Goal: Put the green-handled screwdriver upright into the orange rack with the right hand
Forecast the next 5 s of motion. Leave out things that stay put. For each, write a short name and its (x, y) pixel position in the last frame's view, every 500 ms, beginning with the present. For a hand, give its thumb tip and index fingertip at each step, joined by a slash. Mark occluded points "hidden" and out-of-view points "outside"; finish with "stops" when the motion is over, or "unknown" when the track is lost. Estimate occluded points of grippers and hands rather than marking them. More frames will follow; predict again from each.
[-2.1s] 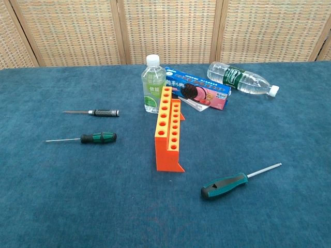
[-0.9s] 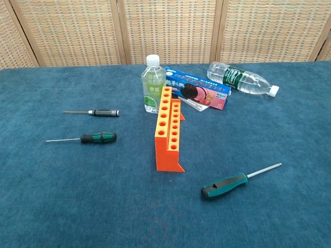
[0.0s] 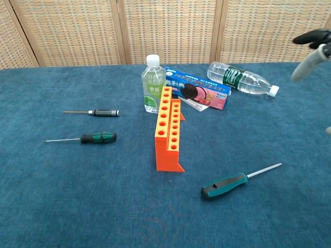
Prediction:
large green-and-black screwdriver: (234, 182) (234, 182) (234, 182) (234, 182) (234, 182) (234, 182) (234, 182) (235, 185) (236, 179) (237, 152) (240, 120)
five-fingered robot hand: (327, 131)/(294, 79) (251, 154)/(226, 115) (220, 176)/(200, 145) (213, 185)/(194, 157) (213, 193)/(197, 166) (220, 200)/(205, 174) (224, 203)/(210, 179) (223, 205)/(213, 184) (222, 196)/(215, 176) (225, 164)/(221, 143) (233, 127)/(231, 106)

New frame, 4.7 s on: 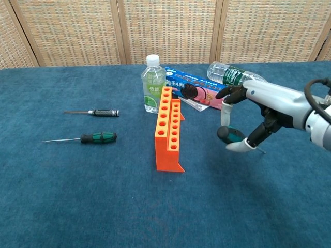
large green-and-black screwdriver: (238, 138) (241, 108) (246, 83) (244, 68) (231, 51) (215, 39) (202, 33) (188, 36) (180, 41) (174, 44) (171, 47)
five-fingered robot hand: (228, 147)/(225, 126) (237, 114)/(235, 93) (245, 84)/(245, 65) (244, 63)/(246, 44) (231, 41)/(239, 22) (215, 20)/(225, 8) (200, 9)/(210, 0) (185, 12)/(196, 0) (176, 19)/(186, 3) (169, 23)/(179, 7) (166, 29)/(175, 12)

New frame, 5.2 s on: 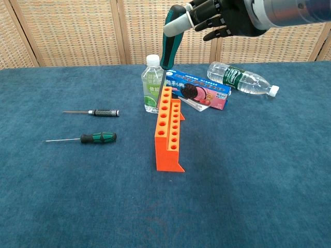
large green-and-black screwdriver: (170, 49) (177, 43) (179, 51) (174, 60) (165, 78) (160, 91) (158, 103) (147, 107) stops
orange rack: (168, 132) (168, 132) (168, 132) (168, 132) (166, 136) (164, 140) (162, 144) (158, 147) stops
five-fingered robot hand: (165, 31)/(174, 14) (172, 25)/(182, 9) (174, 34)/(183, 17) (170, 45)/(179, 29) (159, 64)/(168, 50) (154, 78)/(162, 64) (152, 90)/(160, 76) (151, 93)/(154, 81) (157, 85)/(158, 72) (215, 82)/(208, 60) (296, 96)/(278, 59)

